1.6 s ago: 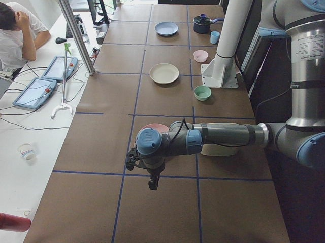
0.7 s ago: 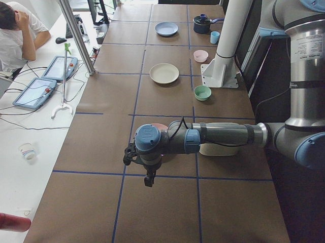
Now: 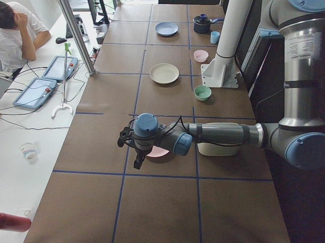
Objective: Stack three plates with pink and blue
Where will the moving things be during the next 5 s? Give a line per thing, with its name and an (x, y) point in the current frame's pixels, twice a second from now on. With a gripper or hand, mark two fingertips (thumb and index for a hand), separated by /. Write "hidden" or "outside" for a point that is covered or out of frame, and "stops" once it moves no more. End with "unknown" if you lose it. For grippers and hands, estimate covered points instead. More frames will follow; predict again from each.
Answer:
pink plate: (155, 141) (155, 141) (155, 141) (155, 141) (157, 134) (153, 103) (151, 76) (160, 74) (165, 72) stops
person's hand: (14, 20)/(14, 13) (11, 18)/(12, 10) (9, 16)/(10, 7) (7, 14)/(8, 4) (9, 17)/(11, 6) (8, 17)/(9, 6) (7, 15)/(8, 5) (9, 16)/(9, 6) (10, 16)/(10, 6) (8, 16)/(9, 6) (6, 15)/(7, 6)
robot's left gripper: (141, 164)/(147, 148) (151, 164)/(153, 149) (155, 164)/(156, 150) (156, 161)/(157, 156) (157, 146)/(157, 144) (147, 115)/(147, 114) (149, 89)/(149, 88) (163, 82)/(163, 82) (168, 81)/(168, 81) (167, 83)/(167, 79) (157, 90)/(157, 79)

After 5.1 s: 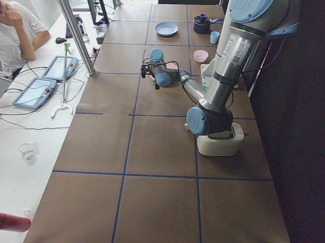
blue plate: (167, 29) (167, 29) (167, 29) (167, 29) (167, 29) (167, 29) (167, 29) (167, 29) (162, 34) (157, 39) (160, 51)
person's hand: (6, 15)/(7, 6) (9, 16)/(10, 8) (11, 18)/(13, 10) (14, 19)/(15, 12) (14, 19)/(15, 13) (14, 18)/(14, 13) (14, 19)/(15, 13) stops
robot's left gripper: (154, 93)/(155, 82) (140, 116)/(144, 104) (137, 157)/(144, 142) (151, 176)/(157, 158) (153, 176)/(159, 157) (154, 176)/(159, 158) (154, 176)/(159, 158) (155, 177)/(160, 158) stops
robot's right gripper: (172, 1)/outside (172, 1)/outside (171, 2)/outside (169, 8)/(169, 5) (168, 18)/(168, 15) (167, 24)/(168, 21) (167, 26)/(167, 24) (167, 25)/(167, 25) (166, 26)/(166, 25) (159, 33)/(160, 33) (159, 47)/(159, 47)

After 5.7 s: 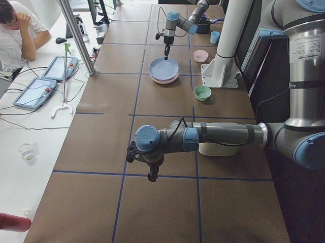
person's hand: (16, 19)/(17, 14) (15, 19)/(16, 13) (15, 18)/(15, 12) (14, 17)/(14, 11) (15, 18)/(13, 12) (13, 17)/(12, 10) (11, 16)/(10, 8) stops
robot's left gripper: (156, 177)/(161, 158) (156, 177)/(160, 158) (155, 177)/(160, 159) (155, 180)/(160, 162) (160, 186)/(164, 168) stops
robot's right gripper: (167, 61)/(167, 60) (167, 62)/(167, 61) (160, 54)/(162, 50) (150, 30)/(150, 25) (158, 8)/(156, 4) (171, 2)/outside stops

